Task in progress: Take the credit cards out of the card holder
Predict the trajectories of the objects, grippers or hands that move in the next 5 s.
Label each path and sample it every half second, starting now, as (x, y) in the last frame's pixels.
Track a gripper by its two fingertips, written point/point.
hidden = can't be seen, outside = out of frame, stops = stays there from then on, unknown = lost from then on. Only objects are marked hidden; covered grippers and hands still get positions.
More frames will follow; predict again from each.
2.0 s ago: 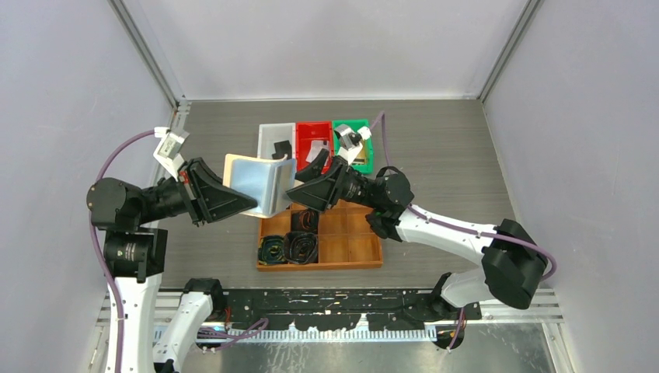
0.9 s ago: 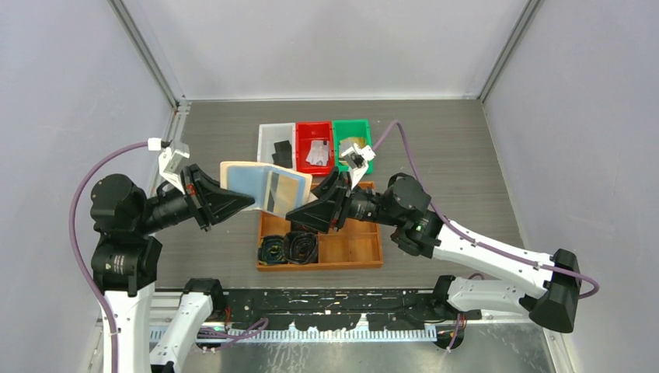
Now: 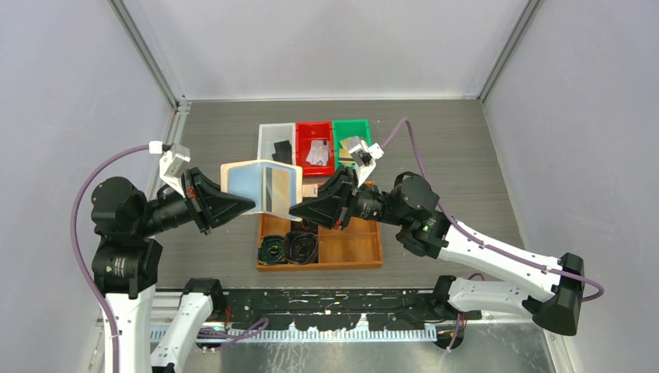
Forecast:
beige card holder with blue sleeves: (262, 189) (260, 189) (261, 188) (263, 190) (257, 190) (239, 192) (242, 196) (248, 201) (253, 205) (258, 209) (261, 211)
gold credit card: (277, 191) (273, 191) (274, 190) (266, 193) (266, 192) (244, 194) (228, 197) (233, 201) (239, 205) (242, 209) (244, 211)
silver credit card with dark stripe: hidden hidden hidden hidden hidden hidden (256, 199) (262, 203) (268, 208) (274, 212) (280, 215)
robot's left gripper: (254, 198)/(255, 199) (255, 199)/(255, 201) (254, 200)/(255, 201) (253, 200)/(254, 201) (252, 199)/(259, 218) (252, 197)/(262, 222) (254, 205)/(259, 218) (255, 210)/(256, 213) (251, 210)/(252, 212) (255, 222)/(256, 225) (258, 214)/(261, 226)
robot's right gripper: (289, 208)/(290, 205) (287, 209)/(287, 207) (287, 198)/(289, 194) (271, 206)/(278, 195) (274, 197)/(276, 195) (254, 201)/(256, 199) (263, 200)/(265, 198) (271, 208)/(283, 196) (307, 168)/(325, 151) (271, 207)/(275, 184) (272, 206)/(272, 205)

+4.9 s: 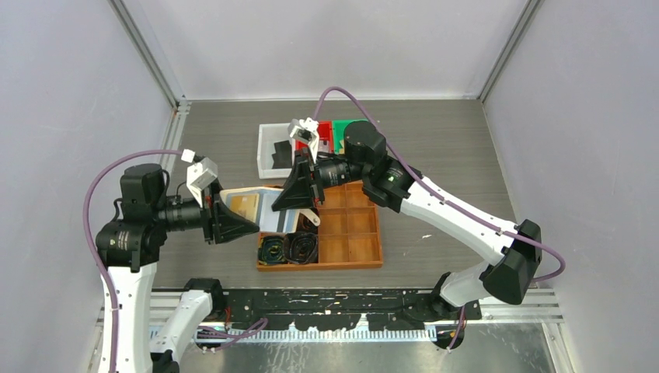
beige card holder with blue sleeves: (259, 210) (267, 213) (270, 213) (270, 213) (270, 209) (266, 200) (261, 195) (263, 193) stops
gold credit card: (243, 210) (250, 215) (253, 214) (253, 215) (254, 210) (254, 201) (256, 195) (257, 193) (256, 192) (256, 191) (262, 190)
silver credit card with dark stripe: (278, 214) (287, 218) (291, 215) (289, 214) (289, 210) (284, 199) (278, 192) (282, 190) stops
robot's left gripper: (258, 216)/(260, 225) (261, 213)/(263, 221) (262, 212)/(262, 213) (262, 211)/(263, 216) (263, 208)/(263, 209) (262, 197)/(263, 198) (263, 192)/(263, 192) stops
robot's right gripper: (272, 207)/(272, 205) (280, 211)/(280, 210) (285, 214)/(285, 211) (282, 210)/(282, 209) (283, 213)/(283, 209) (299, 170)/(306, 164) (282, 176)/(283, 176) (272, 189)/(272, 190) (268, 199)/(268, 199) (266, 196)/(266, 196) (273, 195)/(273, 195)

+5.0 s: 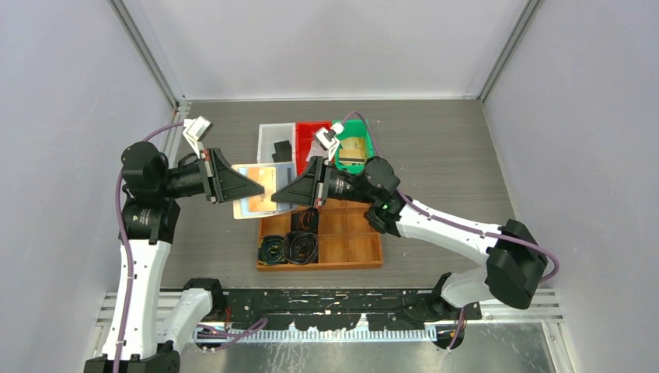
beige card holder with blue sleeves: (265, 191) (265, 191) (265, 191) (265, 191) (264, 192) (262, 189) (260, 192) (261, 195) (262, 206) stops
gold credit card: (262, 190) (266, 190) (269, 190) (269, 190) (275, 191) (276, 188) (275, 189) (324, 154) (357, 141) (357, 145) (356, 147)
silver credit card with dark stripe: (285, 189) (285, 189) (287, 189) (287, 189) (285, 190) hidden hidden (282, 194) (284, 204) stops
robot's left gripper: (264, 187)/(264, 188) (264, 187)/(263, 188) (263, 187)/(263, 187) (263, 189)/(263, 189) (262, 189)/(262, 189) (262, 186)/(262, 186) (260, 187)/(260, 188) (260, 191)/(260, 192) (257, 207)/(257, 209) stops
robot's right gripper: (272, 195)/(272, 195) (279, 195)/(279, 195) (283, 179)/(283, 179) (282, 183)/(281, 183) (285, 192)/(285, 192) (287, 194)/(285, 194) (278, 192)/(278, 191) (331, 162)/(331, 162) (361, 148)/(361, 148) (355, 139)/(355, 139) (353, 146)/(353, 146)

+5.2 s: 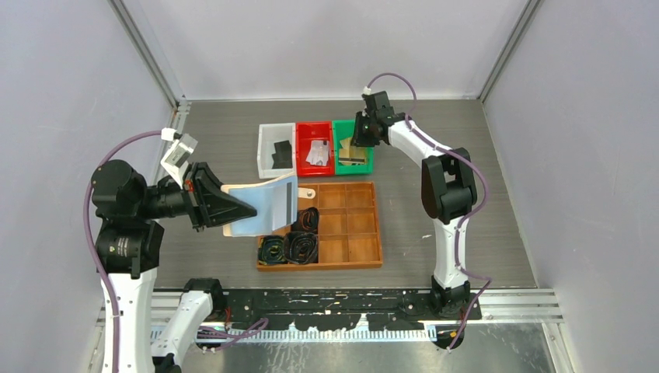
beige card holder with blue sleeves: (261, 207) (262, 214) (264, 221) (264, 230) (262, 240) (259, 235) (259, 221) (259, 204) (261, 200) (265, 203) (268, 212)
silver credit card with dark stripe: (284, 204) (286, 212) (287, 221) (284, 233) (280, 245) (276, 240) (273, 231) (270, 219) (268, 217) (269, 218) (268, 227)
robot's left gripper: (257, 205)/(257, 207) (257, 205)/(256, 207) (257, 220)/(257, 222) (264, 208)/(264, 209) (259, 239)/(260, 241) (258, 239)/(258, 241) (257, 227)/(259, 257) (260, 222)/(265, 239) (260, 213)/(264, 222) (260, 207)/(261, 210) (263, 215)/(264, 217)
robot's right gripper: (352, 145)/(356, 145) (349, 122)/(361, 122) (319, 169)/(321, 139) (281, 210)/(280, 184) (271, 212)/(270, 191) (261, 237)/(258, 224) (250, 224)/(250, 224) (267, 183)/(267, 183) (275, 182)/(275, 181) (275, 184)/(275, 184) (271, 216)/(271, 204)

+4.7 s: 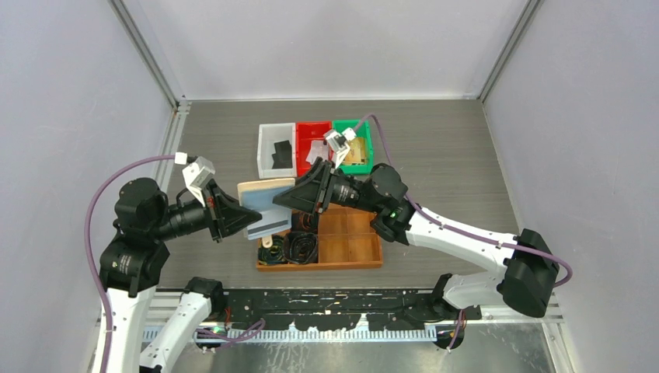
beige card holder with blue sleeves: (268, 208) (268, 216) (268, 221) (265, 218) (264, 205) (262, 205) (261, 208) (261, 202) (268, 195) (276, 191) (278, 192)
silver credit card with dark stripe: (268, 222) (268, 232) (267, 239) (262, 234) (253, 219) (251, 216) (250, 219) (249, 211) (253, 199) (259, 192) (262, 193)
robot's left gripper: (261, 210)/(262, 212) (264, 219)/(265, 221) (264, 224)/(265, 227) (264, 225)/(265, 230) (262, 223)/(266, 239) (263, 214)/(264, 216) (260, 218)/(261, 220) (254, 210)/(264, 233) (259, 208)/(265, 221) (260, 201)/(264, 212) (259, 197)/(262, 207)
robot's right gripper: (273, 198)/(274, 193) (278, 225)/(279, 211) (280, 227)/(281, 218) (275, 222)/(276, 221) (271, 206)/(271, 205) (272, 206)/(274, 199) (270, 217)/(273, 201) (276, 207)/(276, 205) (288, 201)/(288, 200) stops

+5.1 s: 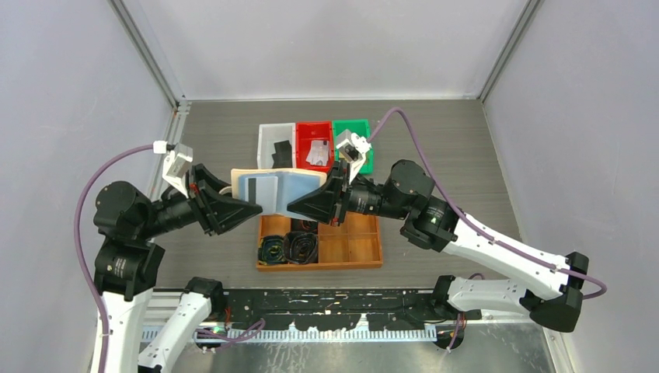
silver credit card with dark stripe: (262, 195) (263, 197) (265, 200) (262, 197) (267, 199) (272, 197) (274, 197) (278, 198) (283, 199) stops
robot's left gripper: (259, 194)/(262, 203) (262, 189)/(264, 198) (264, 196)/(265, 199) (259, 192)/(261, 194) (266, 200)/(267, 201) (270, 197)/(271, 198) (272, 195)/(273, 198) (274, 196)/(274, 198) (273, 195)/(273, 195) stops
robot's right gripper: (288, 204)/(288, 203) (289, 208)/(289, 207) (289, 211)/(289, 209) (319, 164)/(331, 157) (284, 197)/(288, 196) (284, 201)/(284, 200) (279, 196)/(279, 196) (287, 199)/(287, 199) (292, 199)/(292, 199) stops

